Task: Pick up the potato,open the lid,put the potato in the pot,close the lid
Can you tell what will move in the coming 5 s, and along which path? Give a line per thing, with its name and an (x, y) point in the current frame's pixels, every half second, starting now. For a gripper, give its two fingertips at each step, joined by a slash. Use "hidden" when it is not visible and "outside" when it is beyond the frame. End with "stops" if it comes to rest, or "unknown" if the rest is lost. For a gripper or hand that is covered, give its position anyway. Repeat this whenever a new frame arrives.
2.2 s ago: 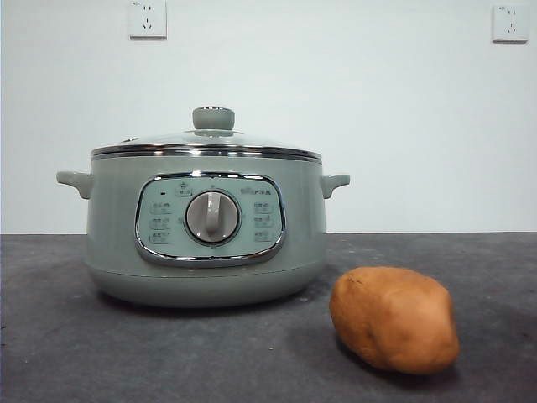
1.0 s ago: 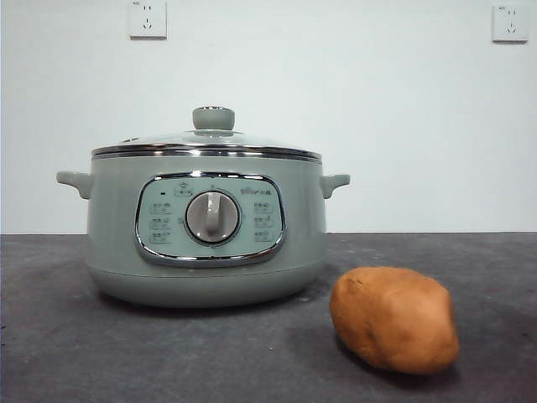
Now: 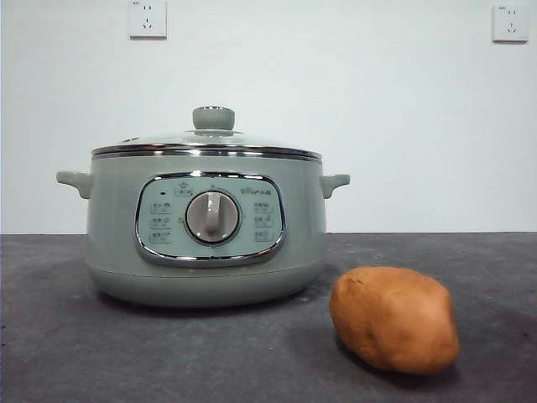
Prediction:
orange-brown potato: (394, 320) (394, 320) (394, 320) (394, 320) (394, 320) (394, 320) (400, 316) (424, 193) (445, 77) (446, 74) (432, 63)
left gripper: outside outside (0, 97)/(3, 71) (5, 112)/(52, 68) (33, 123)/(87, 51) (39, 127)/(92, 47) (57, 92)/(113, 24) (128, 101)/(186, 58) (190, 123)/(245, 103) (195, 125)/(239, 113) (193, 108)/(227, 105)
right gripper: outside outside outside outside (450, 148)/(535, 155) (359, 260)/(472, 275) (352, 328)/(455, 313) (379, 216)/(482, 198) (397, 97)/(507, 88) (397, 93)/(508, 87) (382, 80)/(490, 77)

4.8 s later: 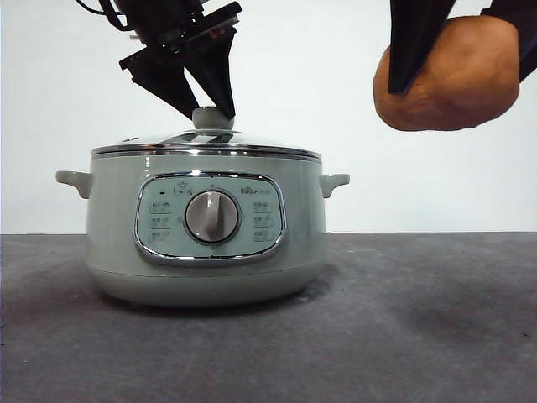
orange-brown potato: (446, 74) (407, 43) (262, 77) hidden hidden hidden hidden hidden hidden hidden hidden
glass pot lid with green knob: (207, 138) (197, 113) (69, 90) (11, 92) (32, 98) (93, 94) (156, 103) (193, 125) (203, 133) (206, 136) (207, 138)
left gripper: (198, 122)/(232, 118) (185, 85)/(220, 83) (57, 57)/(93, 63) (1, 59)/(31, 65) (19, 65)/(53, 70) (78, 64)/(114, 64) (145, 75)/(181, 71) (185, 104)/(221, 100) (194, 115)/(231, 111) (197, 119)/(233, 115) (199, 122)/(234, 118)
right gripper: (397, 93)/(508, 87) (357, 56)/(457, 60) (229, 84)/(286, 105) (198, 211)/(251, 220) (194, 176)/(281, 191) (249, 60)/(332, 81) (417, 30)/(482, 47) outside outside outside outside

